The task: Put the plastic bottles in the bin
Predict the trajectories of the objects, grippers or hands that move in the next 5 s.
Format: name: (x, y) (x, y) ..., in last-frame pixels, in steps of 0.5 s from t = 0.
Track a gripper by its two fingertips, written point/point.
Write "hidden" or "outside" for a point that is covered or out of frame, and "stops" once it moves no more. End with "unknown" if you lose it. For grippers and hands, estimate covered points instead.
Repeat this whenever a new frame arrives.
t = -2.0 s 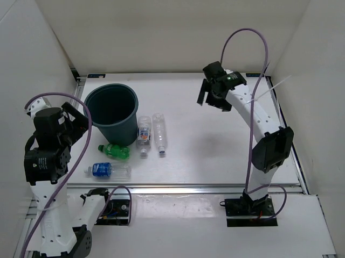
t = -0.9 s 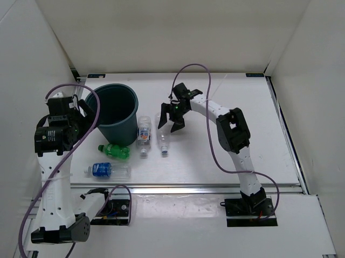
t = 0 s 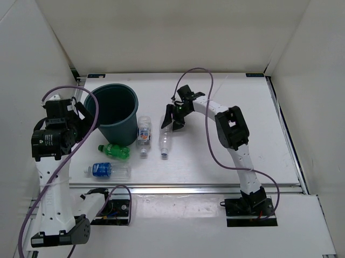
clear unlabelled bottle: (165, 135) (161, 85) (122, 96) (109, 118) (109, 120) (110, 120) (109, 121) (108, 121) (109, 122) (105, 119) (104, 116)
clear bottle with orange, white and blue label: (144, 135) (144, 135) (144, 135) (144, 135) (144, 135) (144, 135) (146, 135) (167, 130) (142, 67) (123, 100) (120, 110)
robot's left gripper: (77, 138)/(95, 124) (68, 145)/(86, 130) (75, 135)/(93, 123) (69, 143)/(86, 130) (74, 152)/(89, 137) (77, 155)/(92, 140) (76, 156)/(92, 141) (76, 155)/(92, 140) (82, 161)/(93, 143) (89, 157)/(99, 139) (112, 172)/(113, 154)
robot's right gripper: (162, 128)/(169, 131) (158, 72)/(166, 74) (113, 79)/(128, 73) (180, 66)/(193, 74) (155, 124)/(166, 133) (144, 123)/(154, 131) (143, 126)/(148, 131) (169, 120)/(174, 125) (142, 55)/(149, 56) (111, 93)/(126, 86) (141, 74)/(160, 68)

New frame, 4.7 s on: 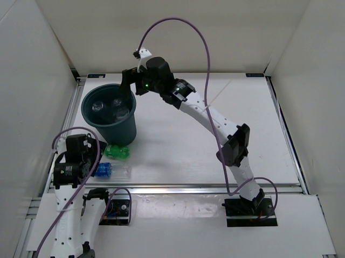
clear unlabelled bottle: (102, 112) (104, 118) (107, 123) stops
clear bottle with blue label: (109, 170) (109, 170) (109, 169) (100, 162) (80, 130) (76, 107) (93, 106) (109, 105) stops
robot's left gripper: (97, 163)/(105, 145) (114, 172)/(113, 154) (116, 175)/(115, 158) (113, 172)/(112, 161) (90, 149)/(89, 136) (83, 95)/(93, 84) (70, 117)/(83, 99) (103, 158)/(102, 141) (111, 161)/(107, 145) (113, 163)/(109, 148) (111, 159)/(108, 145)
robot's right gripper: (119, 89)/(136, 83) (144, 79)/(162, 72) (156, 91)/(174, 85) (164, 88)/(182, 83) (165, 91)/(183, 87) (166, 91)/(185, 88) (174, 90)/(192, 87) (175, 92)/(193, 90) (181, 92)/(199, 92) (185, 90)/(203, 90) (191, 87)/(208, 88)

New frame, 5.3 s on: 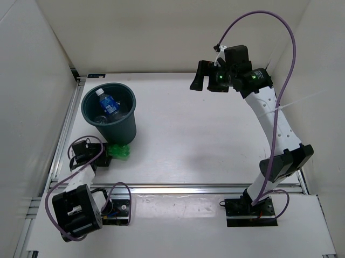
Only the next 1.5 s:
green bottle: (114, 151) (111, 154) (99, 134) (97, 99)
robot's left gripper: (110, 156)/(110, 144) (106, 160)/(107, 147) (85, 136)/(88, 122) (85, 98)/(94, 87)
robot's right gripper: (191, 87)/(209, 89) (189, 93)/(206, 95) (187, 94)/(204, 97) (185, 98)/(201, 100)

